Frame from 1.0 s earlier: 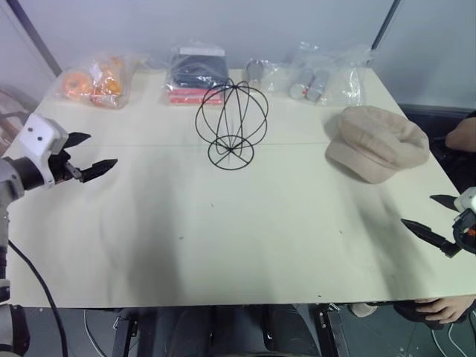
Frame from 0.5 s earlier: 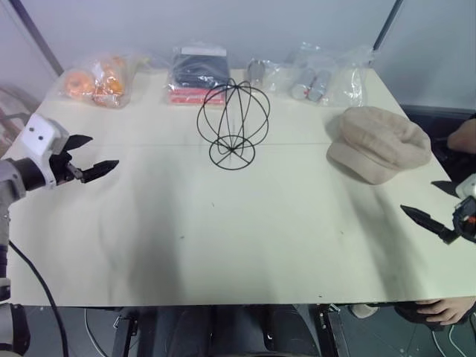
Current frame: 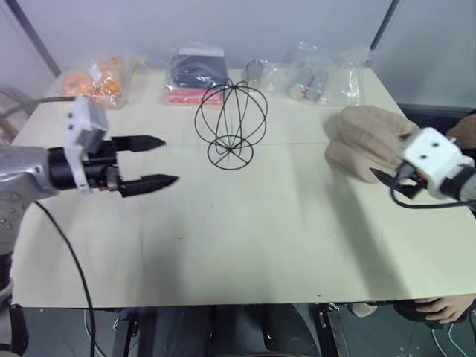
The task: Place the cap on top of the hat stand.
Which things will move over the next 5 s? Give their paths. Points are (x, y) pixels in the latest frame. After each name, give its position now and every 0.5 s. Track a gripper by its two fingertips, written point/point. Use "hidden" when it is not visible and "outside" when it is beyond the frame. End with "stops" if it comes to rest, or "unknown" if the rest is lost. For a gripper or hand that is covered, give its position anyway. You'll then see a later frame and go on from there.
beige cap: (379, 144) (379, 144) (337, 94) (295, 45) (222, 31) (217, 98) (218, 113) (220, 113) (225, 112) stops
left gripper: (166, 143)/(179, 178) (223, 141)/(231, 181) (191, 130)/(205, 165) (158, 119)/(178, 149) (126, 112)/(152, 137) (122, 109)/(149, 136) (142, 122)/(166, 150) (175, 128)/(193, 161) (216, 129)/(225, 168) (230, 135)/(233, 161) (224, 144)/(222, 154)
right gripper: (399, 138)/(369, 167) (361, 150)/(348, 168) (325, 103)/(318, 117) (289, 57)/(287, 65) (236, 55)/(238, 59) (223, 119)/(225, 124) (225, 134)/(228, 161) (259, 136)/(256, 171) (301, 134)/(292, 175) (311, 133)/(298, 174) (313, 131)/(298, 172)

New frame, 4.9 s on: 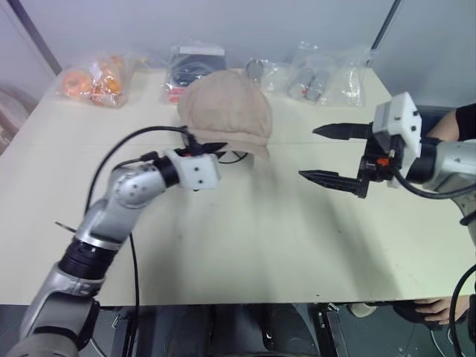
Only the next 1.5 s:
beige cap: (225, 112) (224, 119) (226, 123) (228, 124)
left gripper: (228, 143)/(225, 152) (209, 148)/(208, 161) (169, 149)/(183, 174) (133, 147)/(158, 174)

